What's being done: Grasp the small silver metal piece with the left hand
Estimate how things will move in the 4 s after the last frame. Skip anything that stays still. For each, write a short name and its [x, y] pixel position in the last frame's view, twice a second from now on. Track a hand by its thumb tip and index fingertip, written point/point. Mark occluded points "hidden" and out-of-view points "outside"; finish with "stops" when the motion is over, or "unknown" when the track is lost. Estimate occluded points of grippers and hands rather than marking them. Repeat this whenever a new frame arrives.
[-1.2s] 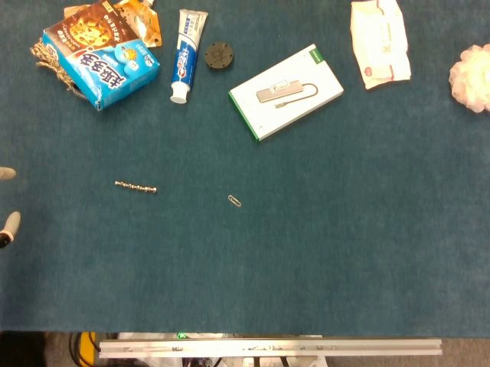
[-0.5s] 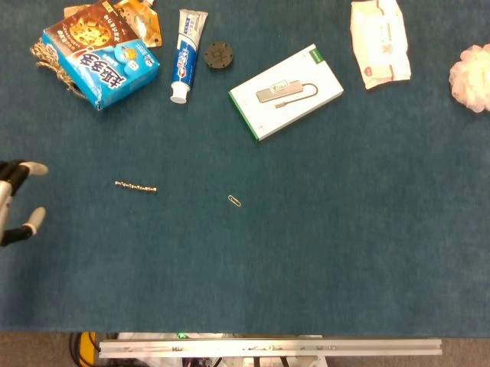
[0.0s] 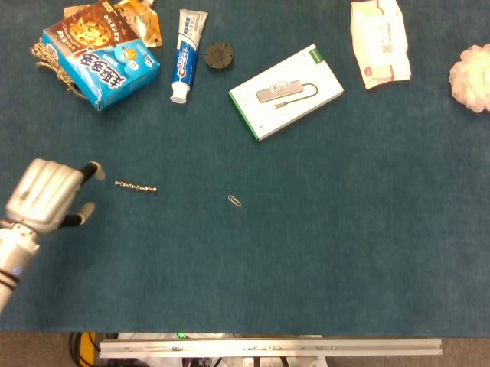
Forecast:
small silver beaded metal rod: [136, 187] [136, 187] [136, 187] [136, 187] [136, 186] [138, 185] [146, 185] [168, 186] [188, 189]
left robot hand: [91, 204]/[102, 177] [116, 196]/[121, 178] [122, 193]/[124, 178] [121, 193]/[121, 179] [122, 189]/[122, 180] [125, 187]/[124, 180] [132, 186]/[130, 180] [154, 186]/[152, 179] [174, 188]/[172, 181]

